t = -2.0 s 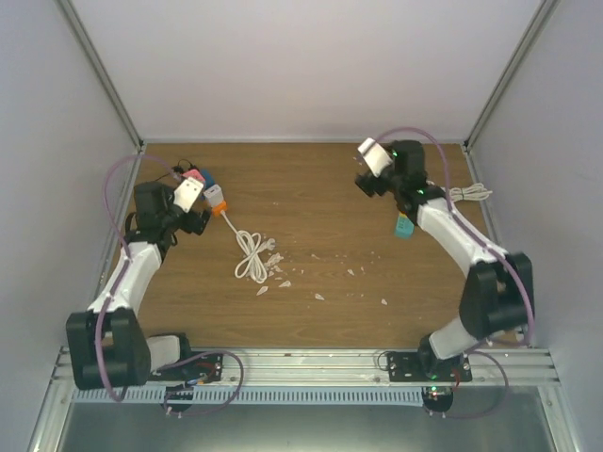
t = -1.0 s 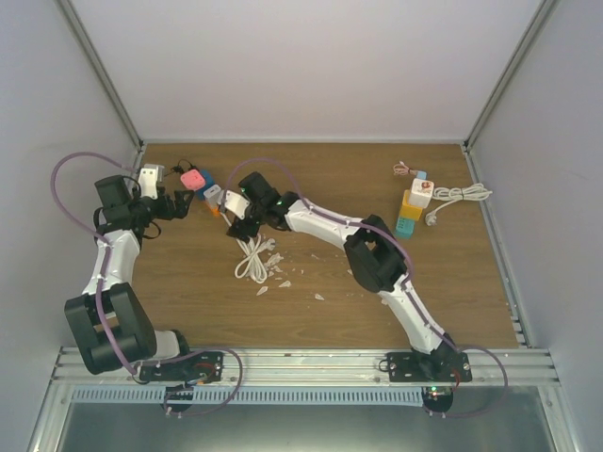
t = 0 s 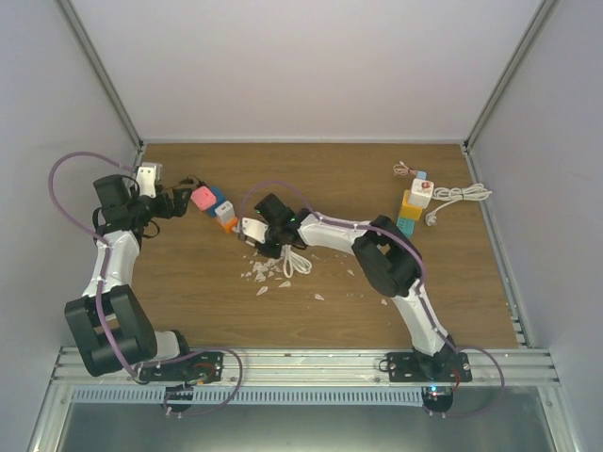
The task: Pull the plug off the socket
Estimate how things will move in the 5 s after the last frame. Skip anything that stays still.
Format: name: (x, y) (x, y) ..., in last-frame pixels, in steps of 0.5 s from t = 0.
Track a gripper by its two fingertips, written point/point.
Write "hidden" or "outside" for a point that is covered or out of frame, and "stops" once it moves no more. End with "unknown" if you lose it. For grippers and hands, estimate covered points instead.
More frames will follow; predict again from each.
orange power strip: (217, 213) (254, 240) (285, 256) (288, 259) (291, 262) (294, 265) stops
pink square plug: (204, 198) (241, 227) (275, 245) (281, 250) (286, 254) (290, 258) stops
blue cube adapter: (213, 202) (249, 229) (284, 246) (288, 250) (291, 253) (294, 256) stops
white charger plug: (225, 212) (264, 235) (300, 252) (304, 254) (308, 255) (312, 256) stops
black power adapter: (200, 188) (232, 218) (264, 236) (267, 241) (269, 247) (271, 253) (270, 257) stops
bundled white cord: (288, 254) (340, 262) (380, 274) (383, 274) (386, 274) stops
robot's left gripper: (160, 187)/(190, 190) (179, 184)/(208, 194) (212, 197)/(230, 221) (249, 212)/(254, 240) (269, 224)/(269, 247) (274, 247)/(273, 260) (272, 248)/(271, 267) (271, 247)/(271, 266) (270, 247)/(270, 265) (269, 251)/(269, 261) (267, 253)/(267, 262)
robot's right gripper: (258, 246)/(258, 245) (304, 263)/(304, 262) (341, 280)/(341, 280) (358, 289)/(356, 274) (344, 270)/(346, 238) (324, 266)/(326, 235) (301, 278)/(299, 245) (295, 274)/(295, 246) stops

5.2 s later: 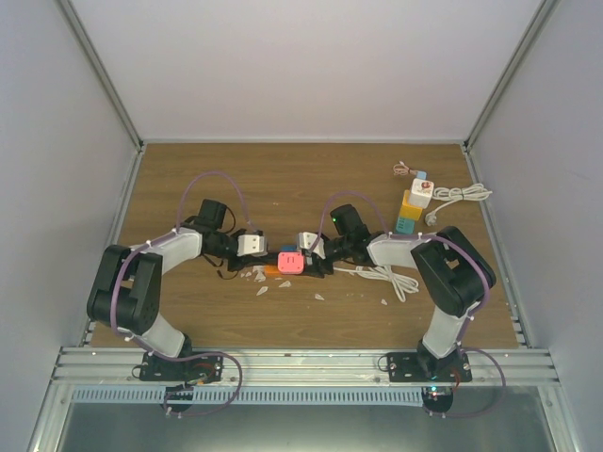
black power adapter: (269, 258) (236, 227) (206, 197) (193, 185) stops
robot's left gripper: (265, 253)/(265, 262) (229, 241)/(231, 249) (202, 191)/(206, 198) (188, 180)/(193, 186) (187, 180)/(201, 197) (206, 175)/(222, 206) (264, 217)/(265, 252) (292, 251)/(286, 284) (294, 252)/(293, 273) (296, 251)/(295, 265) (298, 250)/(298, 259)

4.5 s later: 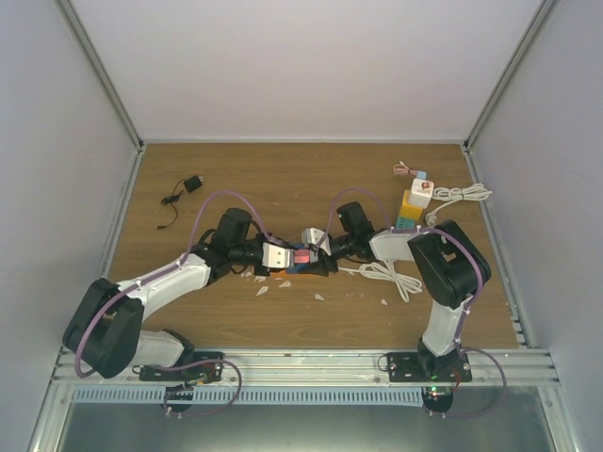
pink square plug: (297, 256) (297, 252) (299, 252) (300, 252) (299, 252) (297, 252) (296, 250) (296, 247) (294, 243) (284, 232) (273, 209)
robot's left gripper: (296, 250)/(296, 263) (298, 250)/(298, 257) (299, 251)/(299, 257) (300, 251)/(300, 257) (300, 251)/(300, 257) (298, 250)/(298, 255) (296, 248)/(296, 253) (296, 247)/(296, 252) (297, 240)/(297, 244) (284, 233)/(284, 237) (271, 206)/(272, 210)
robot's right gripper: (299, 272)/(297, 252) (300, 272)/(297, 252) (303, 275)/(301, 251) (305, 273)/(303, 249) (304, 270)/(303, 251) (303, 270)/(302, 250) (302, 270)/(301, 250) (302, 270)/(301, 250) (302, 270)/(301, 250) (301, 270)/(300, 248) (297, 249)/(297, 224)

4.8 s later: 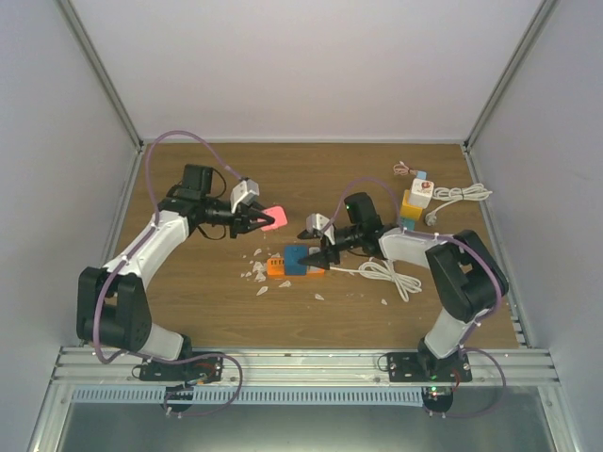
pink square plug: (273, 218) (273, 200) (276, 197) (279, 200) (281, 204) (280, 206) (279, 209) (281, 207) (254, 188) (238, 183) (228, 181)
robot's left gripper: (273, 216)/(274, 221) (270, 195)/(272, 200) (276, 196)/(277, 201) (277, 196)/(278, 202) (280, 201)/(281, 206) (280, 203)/(281, 208) (266, 193)/(269, 210) (271, 208)/(272, 211) (246, 190)/(247, 192) (225, 180)/(228, 181) (220, 184)/(226, 184)
robot's right gripper: (299, 262)/(299, 238) (294, 242)/(290, 220) (288, 238)/(284, 218) (285, 229)/(282, 211) (283, 219)/(280, 201) (283, 215)/(282, 207) (282, 213)/(282, 210) (284, 212)/(283, 208) (298, 219)/(301, 196) (306, 239)/(309, 213) (303, 227)/(306, 198)

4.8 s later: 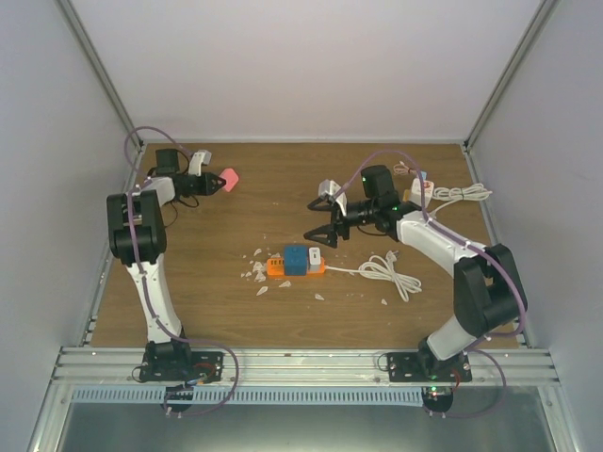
orange power strip: (296, 267) (296, 267) (296, 267) (296, 267) (296, 267) (296, 267) (295, 267) (292, 266) (286, 264) stops
blue cube adapter: (296, 260) (296, 260) (296, 260) (296, 260) (296, 260) (296, 259) (295, 260) (292, 259) (285, 253) (271, 238) (236, 208)
white charger plug: (315, 258) (315, 258) (315, 258) (315, 258) (315, 258) (315, 257) (314, 258) (310, 257) (305, 255) stops
bundled white cord: (390, 275) (390, 275) (390, 275) (390, 275) (390, 275) (390, 275) (390, 275) (387, 275) (381, 274) stops
robot's left gripper: (222, 182)/(225, 182) (216, 188)/(231, 190) (264, 219)/(270, 244) (283, 247)/(281, 276) (292, 245)/(290, 274) (293, 250)/(292, 269) (292, 249)/(292, 269) (290, 250)/(289, 270) (280, 246)/(280, 266) (275, 236)/(275, 255) (229, 200)/(235, 219)
robot's right gripper: (305, 236)/(308, 208) (301, 213)/(303, 185) (298, 183)/(300, 160) (304, 162)/(305, 146) (308, 164)/(308, 145) (328, 226)/(332, 197) (321, 263)/(320, 232) (310, 267)/(307, 245) (301, 263)/(299, 247) stops

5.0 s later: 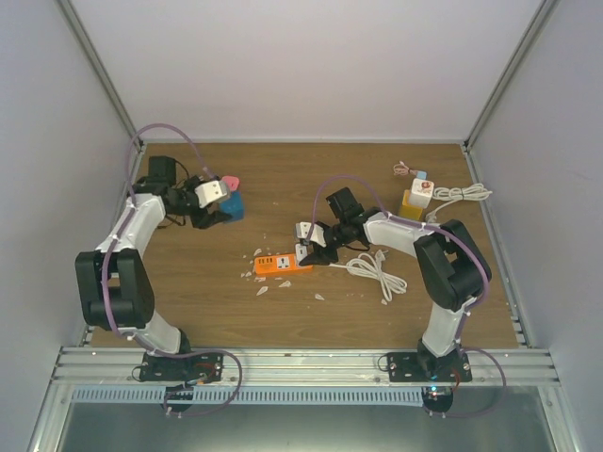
blue cube adapter: (231, 205) (200, 217) (168, 229) (159, 237) (158, 240) (158, 240) (158, 240) hidden hidden (158, 240) (158, 240)
robot's left gripper: (225, 198)/(231, 217) (186, 200)/(191, 220) (160, 215)/(162, 234) (152, 227)/(152, 245) (158, 230)/(157, 249) (167, 218)/(167, 247) (207, 194)/(215, 223) (269, 224)/(276, 248) (281, 240)/(287, 261) (280, 246)/(286, 267) (279, 245)/(286, 266)

